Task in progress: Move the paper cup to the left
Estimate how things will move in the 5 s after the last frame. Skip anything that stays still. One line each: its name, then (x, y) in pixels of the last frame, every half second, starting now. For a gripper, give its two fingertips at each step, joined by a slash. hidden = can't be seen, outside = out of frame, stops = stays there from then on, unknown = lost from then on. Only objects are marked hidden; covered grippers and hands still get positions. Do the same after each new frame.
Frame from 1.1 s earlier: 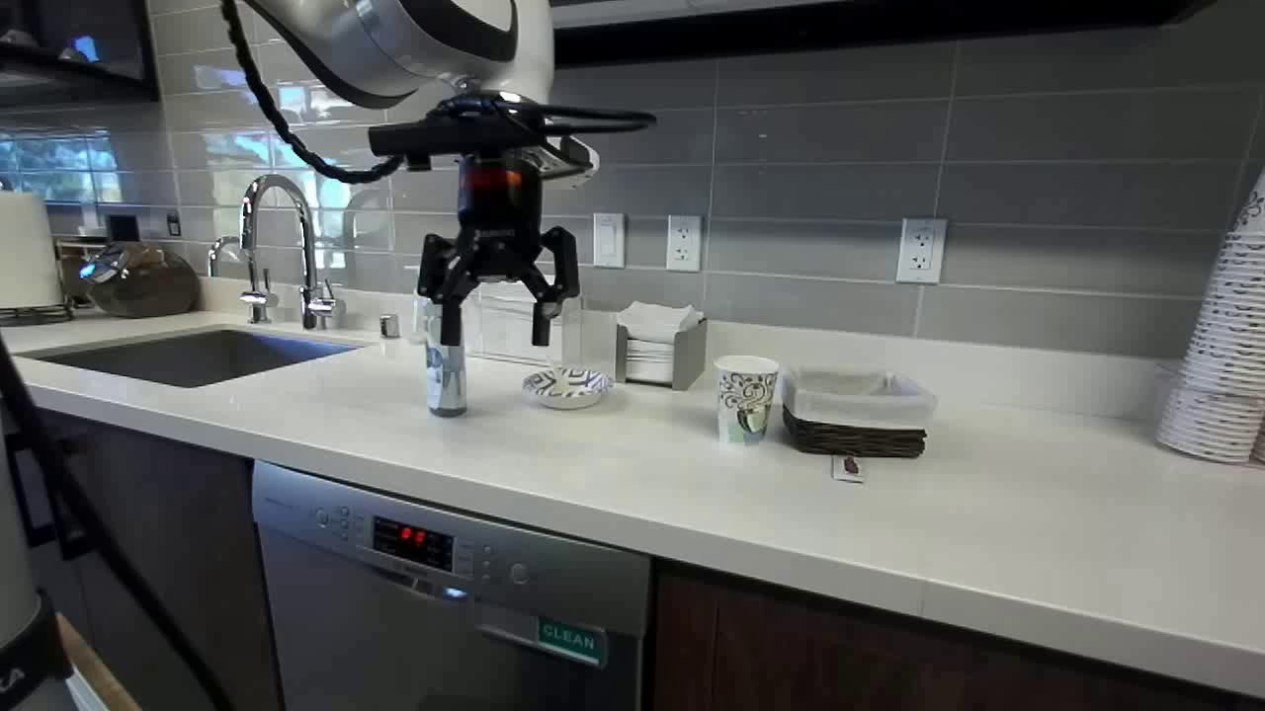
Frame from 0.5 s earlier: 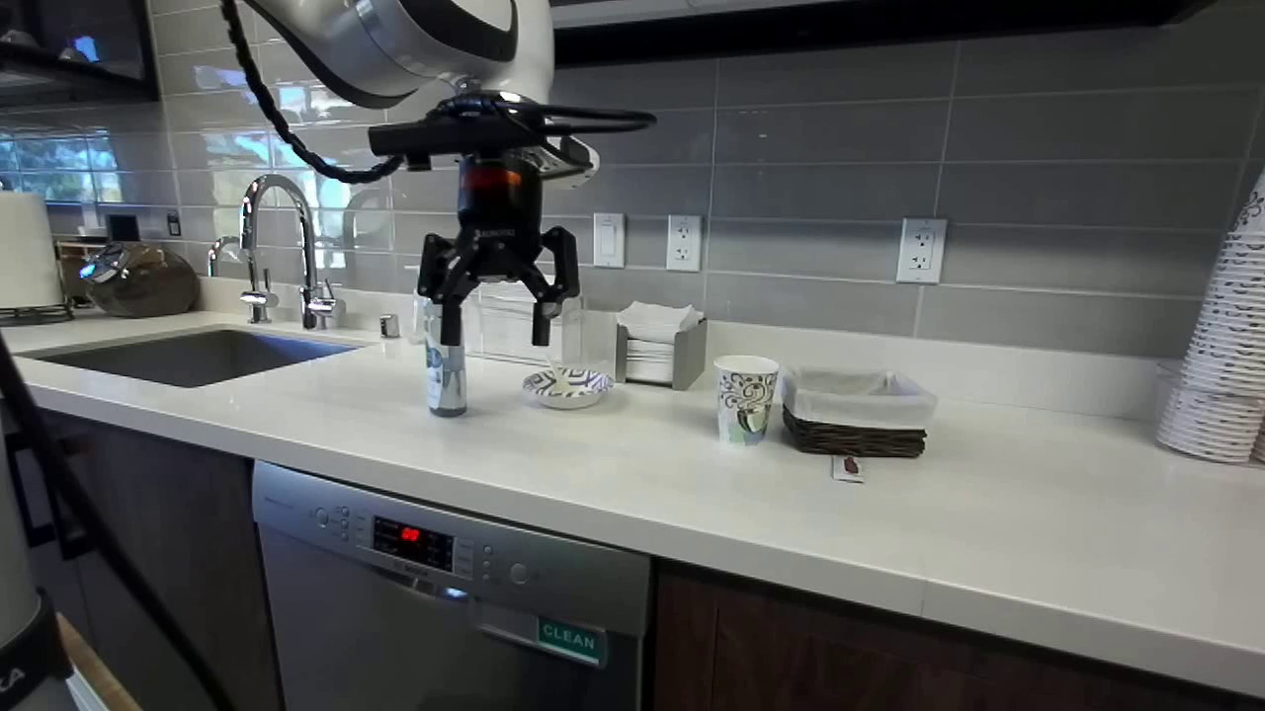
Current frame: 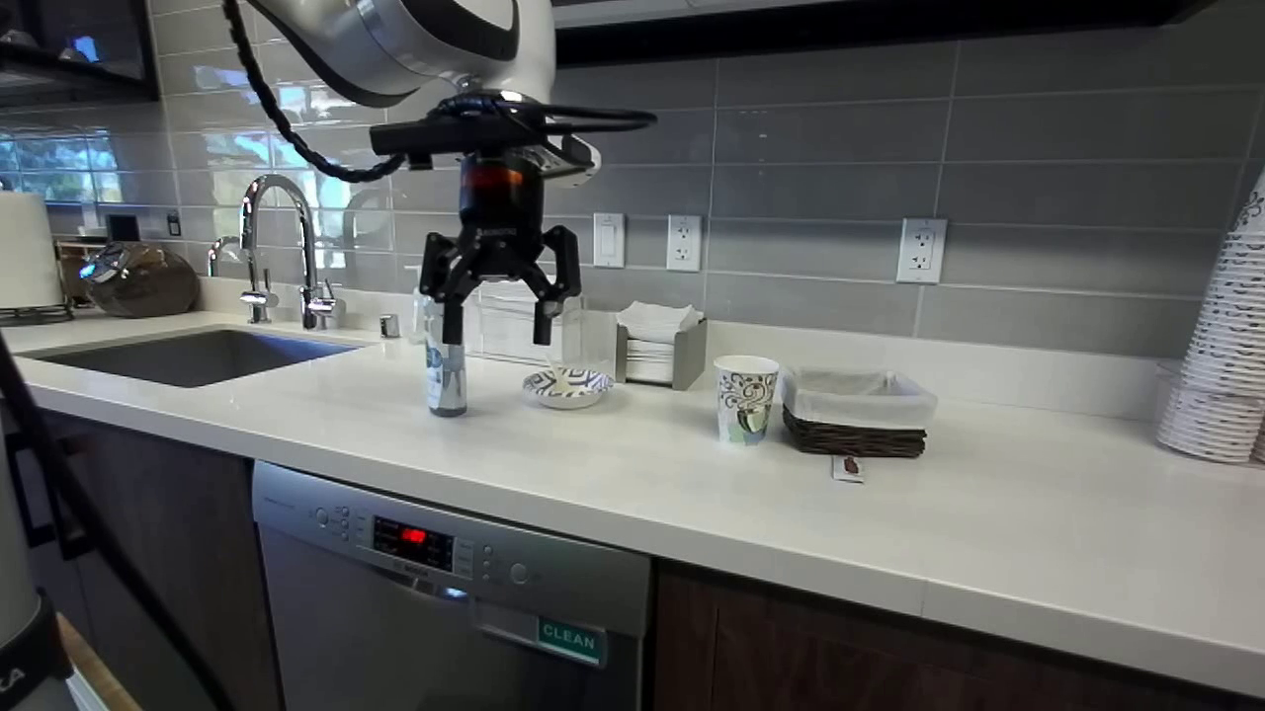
patterned paper cup: (745, 399) (745, 399) (745, 399) (745, 399) (745, 399) (745, 399) (745, 399) (745, 399) (746, 398) (738, 385) (684, 342)
gripper: (543, 344)/(459, 344) (592, 333)/(516, 325) (677, 330)/(611, 315) (726, 346)/(666, 329) (727, 344)/(668, 327) (756, 348)/(706, 330) (792, 359)/(751, 339) (781, 376)/(764, 362) (775, 387)/(764, 376) (771, 369)/(770, 367) (703, 324)/(701, 323)

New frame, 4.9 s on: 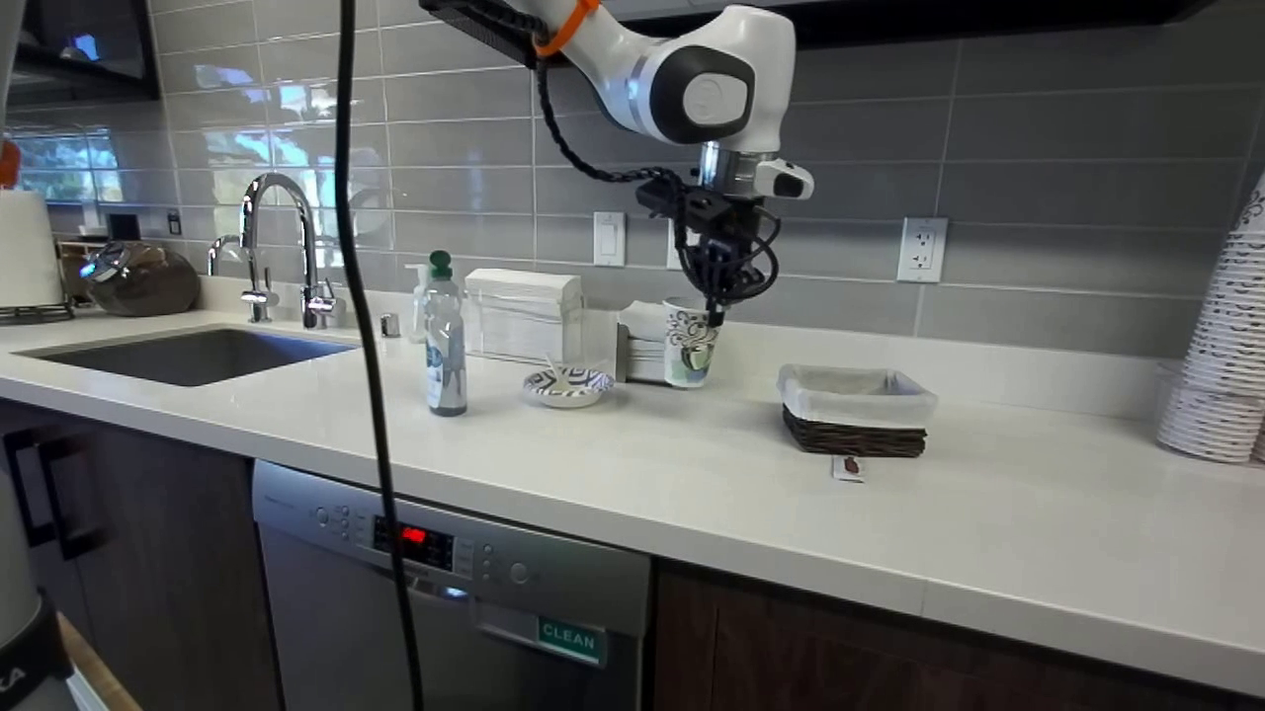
patterned paper cup: (690, 344) (647, 332) (605, 322) (564, 313) (523, 303) (512, 312) (505, 324) (498, 335) (498, 345) stops
gripper: (715, 327)/(714, 326) (658, 312)/(656, 311) (650, 298)/(648, 297) (583, 278)/(581, 277) (544, 286)/(542, 285) (529, 292)/(527, 292) (530, 298)/(528, 297) (521, 314)/(519, 314) (523, 332)/(515, 331) (524, 295)/(487, 291) (540, 272)/(490, 268)

